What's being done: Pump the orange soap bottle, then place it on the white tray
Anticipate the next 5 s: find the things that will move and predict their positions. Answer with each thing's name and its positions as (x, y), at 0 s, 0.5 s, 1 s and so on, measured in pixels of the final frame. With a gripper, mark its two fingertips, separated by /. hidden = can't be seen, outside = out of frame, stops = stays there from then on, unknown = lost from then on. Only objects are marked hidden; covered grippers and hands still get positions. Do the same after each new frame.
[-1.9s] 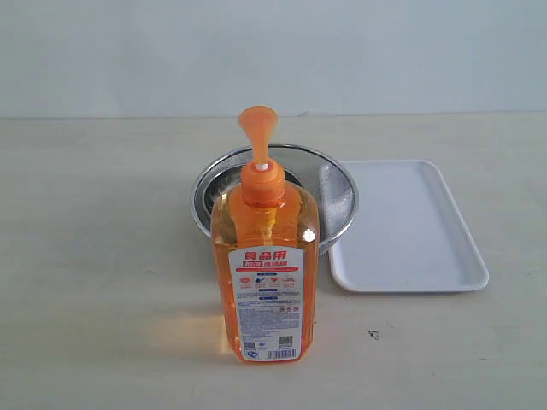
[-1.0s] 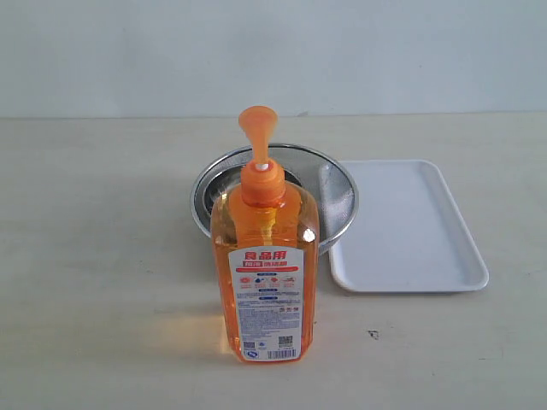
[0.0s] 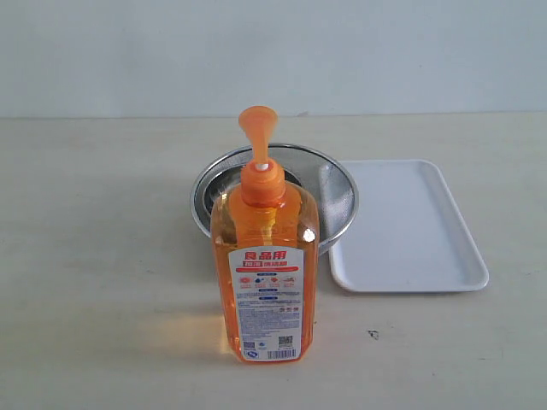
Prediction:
orange soap pump bottle: (265, 255) (265, 255) (265, 255) (265, 255) (265, 255) (265, 255) (268, 251) (262, 252) (260, 259) (260, 262) (255, 274)
robot's left gripper: outside (102, 237)/(104, 242) (178, 278)/(179, 282) (176, 230)/(203, 281) (174, 217)/(209, 268) (190, 219)/(222, 276) (239, 207)/(264, 260) (245, 210)/(270, 265) (255, 245)/(276, 293) (272, 225)/(285, 272) (272, 227)/(283, 266)
robot's right gripper: outside outside outside outside (481, 172)/(481, 172) (404, 179)/(404, 179) (336, 213)/(336, 213) (315, 205)/(315, 205) (314, 206)/(314, 206) (314, 207)/(314, 207) (323, 203)/(323, 203)

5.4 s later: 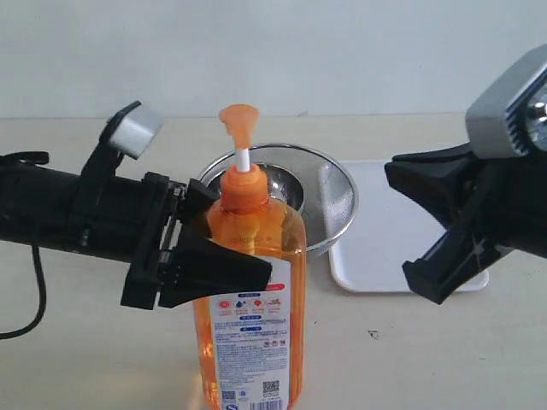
orange soap pump bottle: (249, 289) (73, 131) (52, 129) (125, 153) (145, 153) (149, 150) (153, 149) stops
robot's left gripper: (262, 229)/(269, 273) (40, 27)/(104, 60) (20, 83)/(86, 98) (111, 93)/(171, 110) (126, 112)/(181, 131) (126, 106)/(182, 125) (134, 104)/(189, 123) stops
robot's right gripper: (389, 166)/(389, 166) (432, 176)/(432, 176) (413, 155)/(413, 155) (424, 79)/(424, 79) outside outside (162, 7)/(162, 7) outside (168, 10)/(168, 10) (166, 20)/(166, 20) outside

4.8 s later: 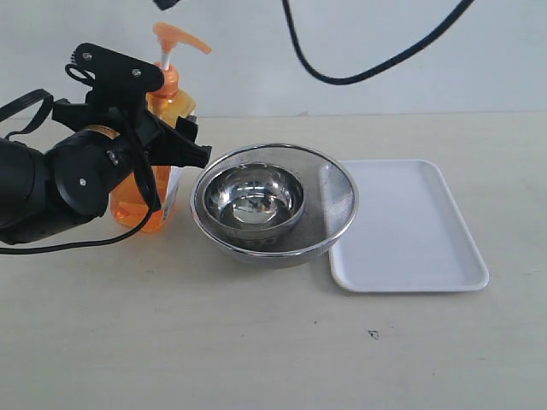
robot's right gripper: outside (178, 3)/(178, 3) (167, 19)/(167, 19) (176, 33)/(176, 33) (175, 39)/(175, 39) (168, 42)/(168, 42) (170, 32)/(170, 32) outside (171, 22)/(171, 22) (168, 40)/(168, 40) (168, 49)/(168, 49)

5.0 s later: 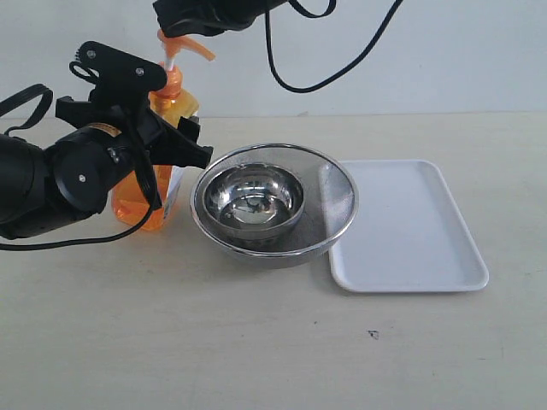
orange soap pump bottle: (156, 149) (157, 149) (158, 149) (139, 121) (152, 98) (295, 95) (438, 92) (436, 143) (424, 150) stops
robot's left gripper: (141, 105)/(195, 125) (142, 105)/(195, 125) (143, 105)/(196, 125) (143, 104)/(196, 126) (90, 13)/(156, 45) outside (434, 17)/(508, 42) (424, 107)/(484, 128) (402, 110)/(476, 124) (426, 69)/(507, 91) (429, 111)/(500, 149)
robot's right gripper: (168, 49)/(168, 49) (172, 36)/(172, 36) outside outside (524, 31)/(524, 31) (534, 199)/(534, 199) outside outside stops

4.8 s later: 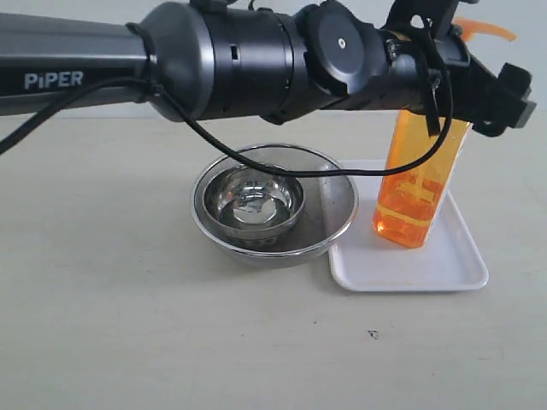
robot's left gripper: (449, 69)/(530, 102) (364, 137)/(371, 141) (354, 99)/(357, 100) (362, 138)/(364, 139) (375, 124)/(377, 126) (396, 127)/(398, 129) (401, 129)/(404, 131) (404, 131)/(407, 133) (355, 103)/(357, 104) (275, 89)/(277, 90) (259, 75)/(262, 76)
robot's right gripper: outside outside outside (544, 184)/(544, 184) (480, 121)/(480, 121) (470, 118)/(470, 118) (467, 118)/(467, 118) (468, 118)/(468, 118) (516, 82)/(516, 82) outside outside

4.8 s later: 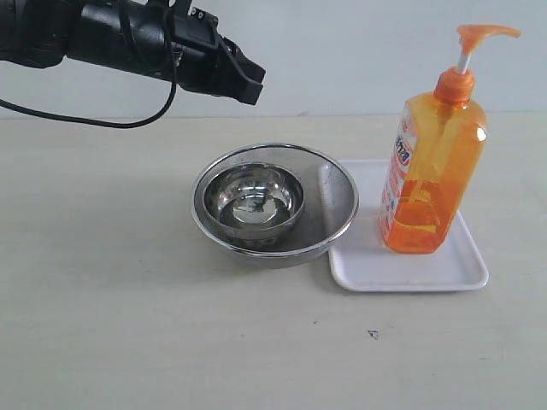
robot's left gripper: (260, 75)/(262, 77) (259, 75)/(262, 76) (259, 75)/(262, 76) (259, 75)/(262, 76) (259, 75)/(262, 76) (259, 75)/(262, 76) (258, 74)/(261, 75) (258, 74)/(261, 75) (258, 74)/(261, 75) (258, 74)/(261, 75) (241, 44)/(244, 46)

